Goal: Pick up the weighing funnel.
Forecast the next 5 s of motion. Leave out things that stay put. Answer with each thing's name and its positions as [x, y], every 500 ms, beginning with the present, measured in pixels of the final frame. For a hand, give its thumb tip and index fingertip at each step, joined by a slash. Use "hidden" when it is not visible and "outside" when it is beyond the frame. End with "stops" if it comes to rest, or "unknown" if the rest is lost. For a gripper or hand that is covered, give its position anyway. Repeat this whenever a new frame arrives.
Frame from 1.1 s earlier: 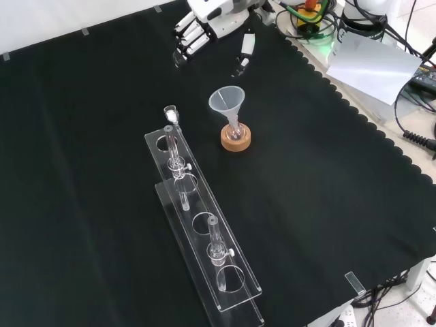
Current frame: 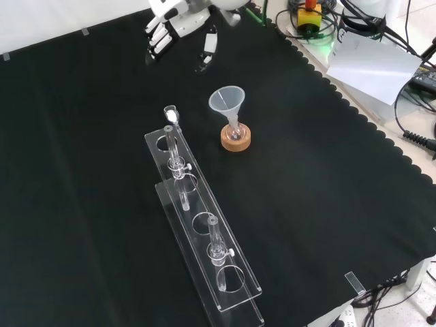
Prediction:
white five-fingered robot hand: [198, 71]/[149, 63] [193, 82]/[146, 80] [191, 95]/[149, 97] [191, 100]/[151, 102] [190, 105]/[151, 107] [189, 110]/[151, 112] [189, 111]/[153, 114] [188, 113]/[155, 116] [187, 115]/[157, 118] [187, 115]/[161, 118] [186, 115]/[166, 117]

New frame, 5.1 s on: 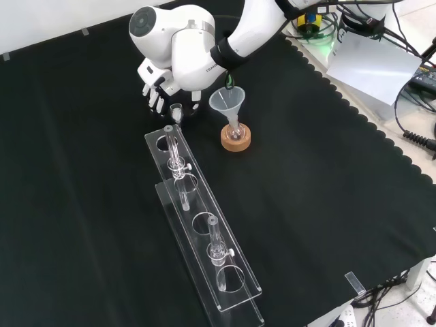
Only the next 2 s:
small glass weighing funnel: [177, 115] [174, 110] [169, 96] [171, 81] [179, 71]
white five-fingered robot hand: [186, 114]/[167, 117] [183, 110]/[165, 112] [180, 95]/[160, 96] [182, 80]/[162, 81] [190, 70]/[169, 71]

